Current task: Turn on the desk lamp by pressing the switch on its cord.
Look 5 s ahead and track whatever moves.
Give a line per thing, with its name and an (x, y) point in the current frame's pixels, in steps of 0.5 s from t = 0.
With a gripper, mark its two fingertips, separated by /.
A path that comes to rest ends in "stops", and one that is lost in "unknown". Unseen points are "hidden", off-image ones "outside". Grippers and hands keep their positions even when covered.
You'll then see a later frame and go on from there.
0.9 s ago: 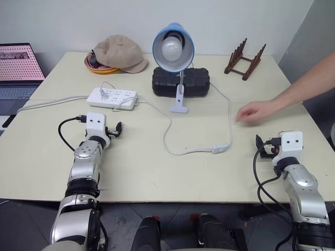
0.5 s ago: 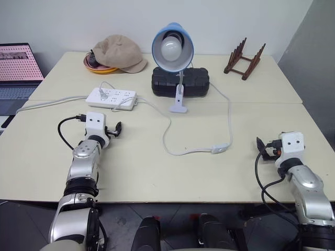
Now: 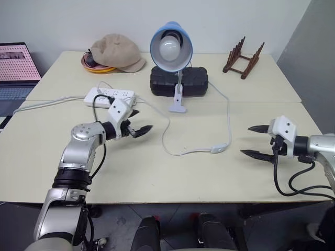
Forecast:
white inline cord switch: (219, 149) (218, 148) (216, 148) (211, 146) (207, 135) (202, 138) (202, 138) (204, 136) (205, 132) (204, 134) (207, 137)
left gripper: (153, 126)/(140, 111) (172, 147)/(166, 126) (185, 160)/(182, 136) (187, 158)/(184, 137) (193, 146)/(186, 137) (202, 145)/(194, 136) (203, 144)/(196, 137) (198, 142)/(195, 139) (188, 146)/(186, 143) (168, 149)/(162, 131) (162, 152)/(156, 130)
right gripper: (240, 151)/(248, 129) (229, 154)/(231, 135) (222, 154)/(221, 141) (218, 149)/(219, 144) (215, 140)/(217, 135) (211, 144)/(212, 139) (211, 145)/(213, 139) (211, 144)/(213, 139) (212, 141)/(214, 136) (211, 139)/(212, 134) (218, 144)/(219, 132)

